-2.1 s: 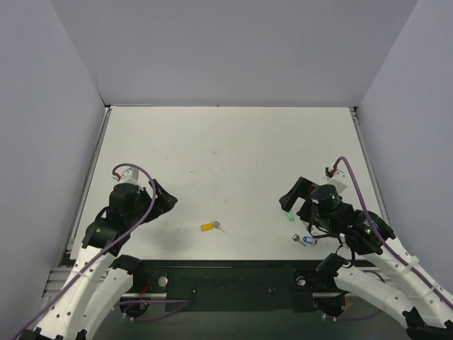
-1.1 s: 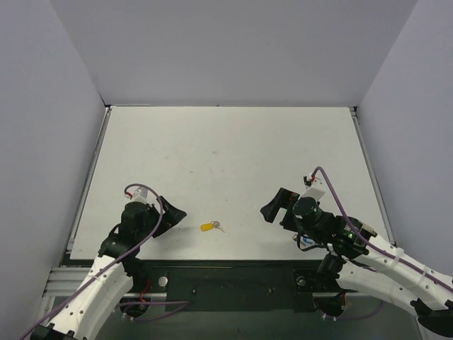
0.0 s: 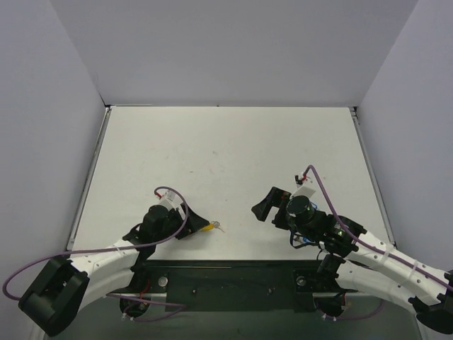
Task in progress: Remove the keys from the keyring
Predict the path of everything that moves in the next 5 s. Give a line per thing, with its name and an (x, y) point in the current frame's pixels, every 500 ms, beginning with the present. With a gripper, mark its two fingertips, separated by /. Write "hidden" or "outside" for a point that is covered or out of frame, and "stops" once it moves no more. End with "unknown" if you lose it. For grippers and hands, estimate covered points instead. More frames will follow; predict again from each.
keyring with yellow tag and silver key: (212, 227) (212, 227) (212, 227) (213, 224) (211, 216) (212, 212) (209, 208) (201, 206) (194, 205) (187, 204) (183, 203)
robot's left gripper: (197, 227)/(208, 221) (201, 227)/(210, 222) (207, 226)/(211, 224) (212, 225)/(212, 225) (210, 211)/(210, 211) (210, 210)/(210, 210) (207, 205)/(207, 205) (200, 202)/(200, 202) (192, 203)/(192, 203) (186, 201)/(186, 201) (178, 200)/(178, 200)
robot's right gripper: (253, 209)/(276, 215) (253, 209)/(276, 216) (253, 209)/(276, 216) (248, 211)/(269, 218) (237, 200)/(251, 207) (232, 196)/(238, 201) (219, 199)/(219, 202) (215, 206)/(209, 206) (208, 207)/(202, 204) (190, 201)/(182, 200) (192, 208)/(177, 207)

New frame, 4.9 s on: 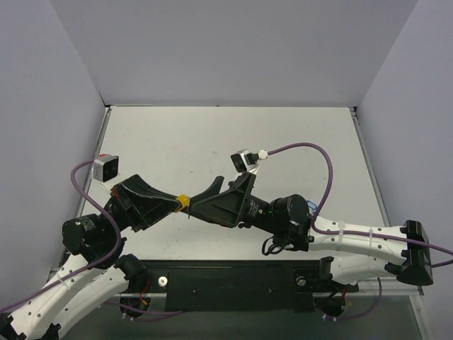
keyring with yellow tag and silver key: (183, 203) (185, 202) (187, 202) (187, 203) (186, 204) (208, 224) (220, 243) (219, 252) (214, 239) (211, 229) (206, 223)
robot's left gripper: (180, 200)/(180, 200) (180, 197)/(180, 197) (180, 196)/(180, 196) (179, 197)/(179, 197) (178, 199)/(178, 199) (177, 204)/(170, 215) (188, 211)/(182, 224) (196, 218)/(189, 231) (197, 218)/(191, 231) (197, 214)/(191, 225) (197, 209)/(192, 219)
robot's right gripper: (192, 206)/(177, 204) (193, 213)/(178, 211) (197, 208)/(183, 207) (192, 206)/(184, 206) (185, 209)/(184, 209) (205, 228)/(205, 226) (223, 249)/(223, 247) (221, 253)/(221, 251) (215, 242)/(215, 240) (211, 233)/(211, 231) (205, 229)/(205, 227)

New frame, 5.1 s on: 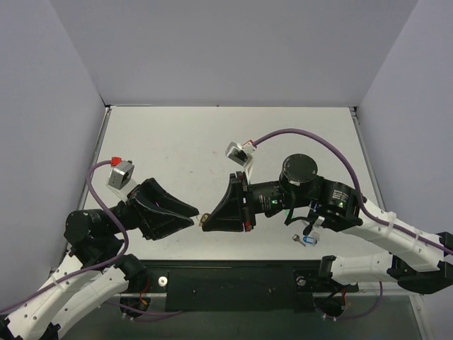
keyring with yellow tag and silver key: (205, 221) (198, 224) (198, 220) (198, 214) (196, 209) (195, 207) (196, 205) (197, 199) stops
robot's left gripper: (198, 210)/(193, 219) (198, 210)/(194, 218) (198, 213)/(198, 213) (195, 204)/(195, 204) (196, 198)/(196, 198) (194, 196)/(194, 196) (195, 195)/(195, 195) (191, 195)/(191, 203) (188, 193)/(187, 201) (191, 192)/(190, 197) (193, 192)/(191, 196)
robot's right gripper: (203, 227)/(203, 225) (199, 225)/(199, 223) (198, 225)/(198, 223) (197, 222)/(201, 211) (201, 199)/(206, 194) (197, 197)/(201, 193) (197, 195)/(198, 194) stops

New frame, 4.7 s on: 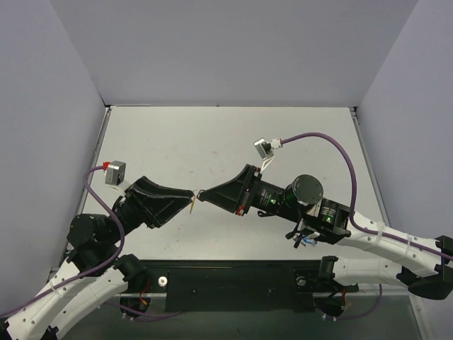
keyring with yellow tag and silver key: (196, 200) (198, 198) (195, 205) (197, 208) (199, 213) (202, 222) (204, 216) (200, 215) (197, 214) stops
robot's left gripper: (192, 191)/(190, 197) (193, 192)/(192, 196) (194, 194)/(194, 194) (198, 200)/(198, 200) (201, 204)/(201, 204) (207, 215)/(207, 215) (204, 213)/(207, 223) (191, 202)/(190, 215) (189, 199)/(186, 210) (190, 200)/(186, 209) (192, 201)/(190, 207)
robot's right gripper: (200, 193)/(201, 193) (199, 195)/(200, 194) (199, 196)/(199, 195) (201, 201)/(202, 200) (203, 204)/(204, 203) (207, 214)/(208, 214) (204, 214)/(206, 213) (201, 210)/(202, 209) (200, 209)/(201, 208) stops

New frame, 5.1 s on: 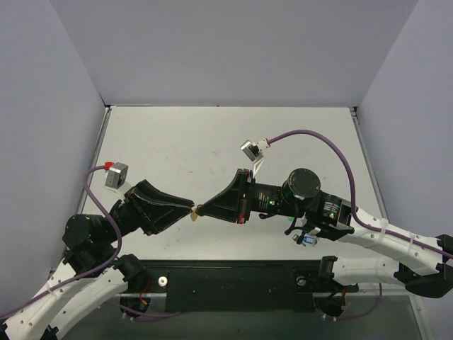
keyring with yellow tag and silver key: (196, 212) (195, 212) (200, 215) (200, 218) (201, 222) (200, 222) (200, 224) (194, 226) (192, 219) (196, 219) (192, 211)
robot's left gripper: (193, 202)/(191, 206) (193, 204)/(193, 204) (195, 207)/(195, 207) (196, 211)/(196, 211) (199, 216)/(199, 216) (197, 217)/(197, 217) (197, 220)/(197, 220) (191, 218)/(196, 226) (176, 202)/(183, 216) (179, 196)/(177, 210) (181, 197)/(177, 211)
robot's right gripper: (198, 210)/(198, 209) (197, 210)/(197, 209) (200, 212)/(201, 211) (200, 215)/(202, 214) (201, 219)/(203, 218) (199, 219)/(200, 218) (199, 221)/(201, 220) (196, 223)/(197, 221) (195, 218)/(197, 217) (197, 211)/(198, 209) (192, 209)/(193, 208)

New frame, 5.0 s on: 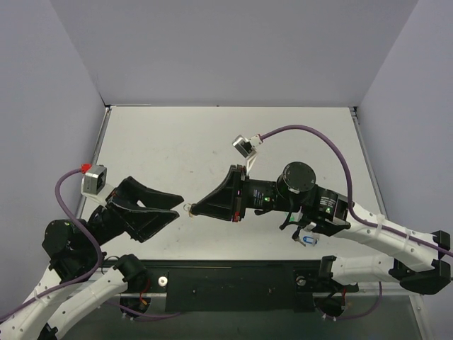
keyring with yellow tag and silver key: (192, 210) (185, 211) (186, 212) (187, 214) (188, 212) (188, 212) (192, 216) (198, 218) (202, 218) (201, 212) (195, 210)
robot's left gripper: (181, 197)/(177, 211) (184, 199)/(182, 207) (185, 200)/(184, 205) (184, 201)/(184, 201) (182, 200)/(182, 200) (182, 200)/(182, 200) (186, 205)/(186, 205) (197, 212)/(197, 212) (196, 208)/(199, 218) (181, 198)/(181, 209) (184, 195)/(183, 205)
robot's right gripper: (192, 209)/(192, 208) (188, 210)/(188, 209) (187, 210)/(187, 209) (187, 211)/(188, 208) (186, 212)/(187, 209) (187, 211)/(188, 210) (192, 213)/(193, 212) (200, 218)/(201, 217) (201, 216)/(202, 214) (202, 210)/(203, 209) (197, 207)/(198, 206)

